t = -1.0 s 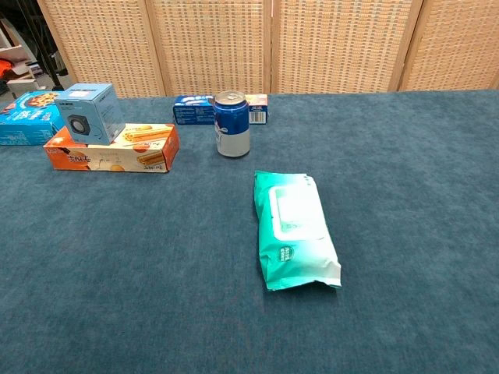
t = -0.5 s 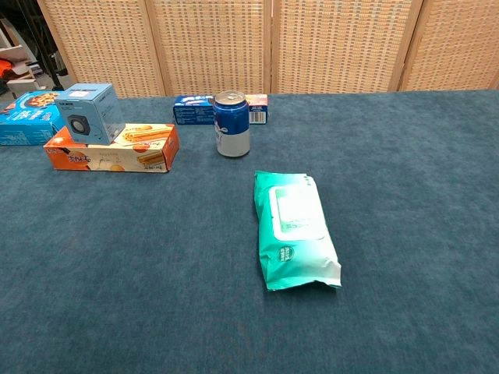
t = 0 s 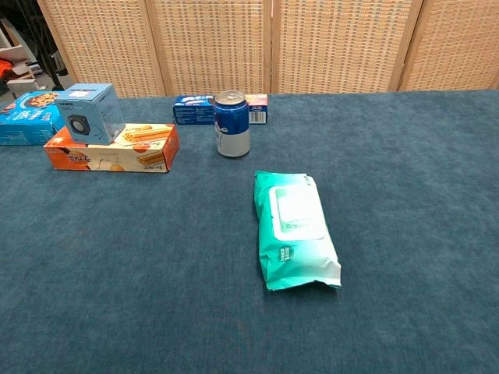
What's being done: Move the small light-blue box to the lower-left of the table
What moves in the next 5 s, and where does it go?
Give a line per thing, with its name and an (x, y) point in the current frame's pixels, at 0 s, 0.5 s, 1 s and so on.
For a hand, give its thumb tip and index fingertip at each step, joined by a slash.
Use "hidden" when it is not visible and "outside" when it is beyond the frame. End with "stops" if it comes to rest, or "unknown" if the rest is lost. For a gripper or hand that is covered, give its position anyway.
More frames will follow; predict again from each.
small light-blue box: (90, 114) (90, 114) (90, 112) (78, 91) (29, 168) (17, 213) (16, 219) (13, 219) (2, 214) (0, 245) (2, 247)
five-fingered robot hand: outside (55, 111)/(87, 46) (79, 123)/(97, 71) (74, 109)/(90, 57) (14, 193)/(43, 133) (0, 227)/(40, 160) (0, 230)/(19, 161) (0, 238)/(17, 176) outside outside (0, 242)/(34, 168)

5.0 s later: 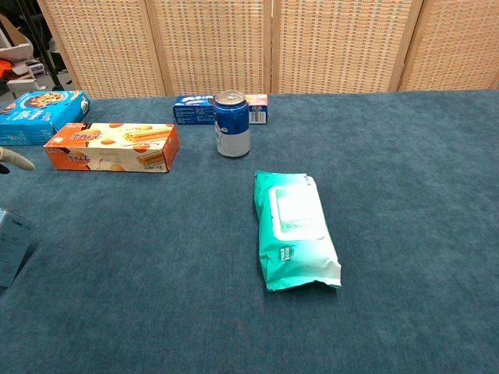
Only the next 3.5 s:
small light-blue box: (2, 247) (5, 232) (5, 232) (3, 219) (0, 228) hidden (0, 243) (0, 245)
five-fingered robot hand: (0, 242)/(34, 168) (0, 238)/(9, 158) (0, 257)/(29, 183) (0, 253)/(16, 182) outside outside (0, 234)/(26, 153) outside

